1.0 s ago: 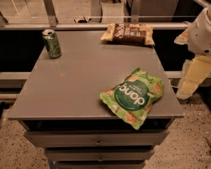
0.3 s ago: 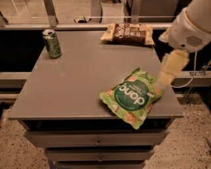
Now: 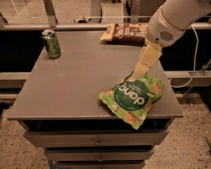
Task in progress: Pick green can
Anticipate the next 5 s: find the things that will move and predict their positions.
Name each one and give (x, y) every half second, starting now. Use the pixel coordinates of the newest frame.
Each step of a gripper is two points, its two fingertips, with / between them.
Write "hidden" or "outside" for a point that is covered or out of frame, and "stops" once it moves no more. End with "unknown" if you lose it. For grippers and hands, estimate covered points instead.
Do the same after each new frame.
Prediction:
green soda can: (52, 44) (52, 44) (52, 44) (52, 44) (52, 44) (52, 44) (52, 44) (52, 44) (52, 44) (55, 38) (58, 25)
robot gripper: (136, 77)/(141, 34) (114, 65)/(123, 28) (111, 64)/(120, 28) (95, 57)/(104, 26) (78, 50)/(89, 23) (62, 46)/(74, 23) (49, 48)/(61, 26) (44, 50)/(53, 30) (43, 47)/(47, 37) (47, 39)/(51, 31) (50, 26)/(55, 18)

